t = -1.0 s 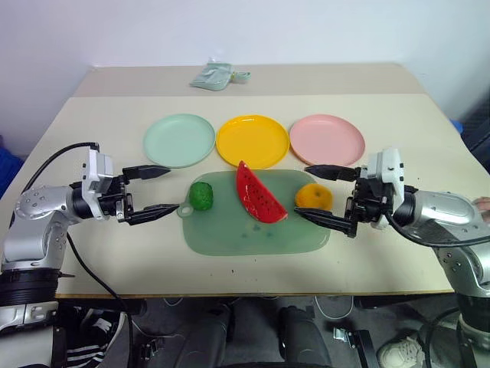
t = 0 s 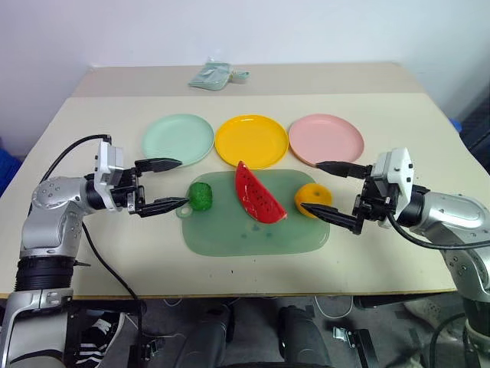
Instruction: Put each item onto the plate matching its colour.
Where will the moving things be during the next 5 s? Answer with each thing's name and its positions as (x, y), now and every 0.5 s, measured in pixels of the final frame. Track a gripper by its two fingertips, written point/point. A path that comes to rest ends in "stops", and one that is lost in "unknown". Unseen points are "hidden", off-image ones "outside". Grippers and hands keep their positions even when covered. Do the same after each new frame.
green lime: (201, 196) (201, 196) (201, 196) (194, 160) (179, 139) (183, 139) (181, 141) stops
left gripper: (182, 163)/(190, 199) (187, 165)/(196, 196) (203, 177)/(209, 203) (196, 147)/(208, 169) (177, 130)/(194, 139) (182, 109)/(205, 124) (201, 123)/(214, 151) (204, 151)/(209, 184) (203, 156)/(206, 189) stops
right gripper: (315, 165)/(300, 204) (308, 172)/(298, 216) (304, 167)/(293, 211) (309, 141)/(290, 178) (308, 125)/(286, 157) (312, 124)/(288, 154) (305, 122)/(281, 150) (291, 124)/(267, 148) (272, 146)/(250, 172) (260, 162)/(242, 188) (256, 176)/(250, 199)

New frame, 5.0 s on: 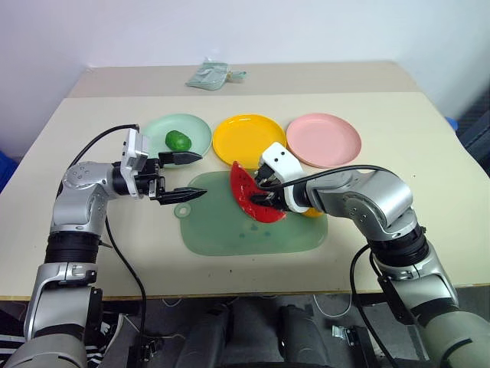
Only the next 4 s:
green lime: (178, 141) (178, 141) (178, 141) (175, 143) (175, 143) (175, 143) (175, 143) (173, 143) (165, 144)
red watermelon slice: (254, 196) (253, 186) (277, 148) (327, 121) (321, 132) (319, 134) (319, 134) (319, 134) (311, 130)
orange: (311, 199) (311, 199) (311, 199) (309, 199) (308, 199) (308, 199) (304, 189) (255, 149) (247, 129)
left gripper: (203, 157)/(207, 191) (203, 155)/(208, 190) (204, 152)/(211, 185) (203, 141)/(215, 171) (205, 143)/(216, 174) (208, 160)/(213, 193) (209, 166)/(212, 200) (201, 153)/(211, 184) (195, 151)/(207, 182)
right gripper: (256, 176)/(250, 199) (260, 177)/(253, 187) (288, 143)/(275, 151) (338, 115)/(327, 122) (346, 100)/(319, 113) (323, 149)/(301, 171) (308, 171)/(290, 193) (260, 138)/(240, 154) (255, 111)/(230, 127)

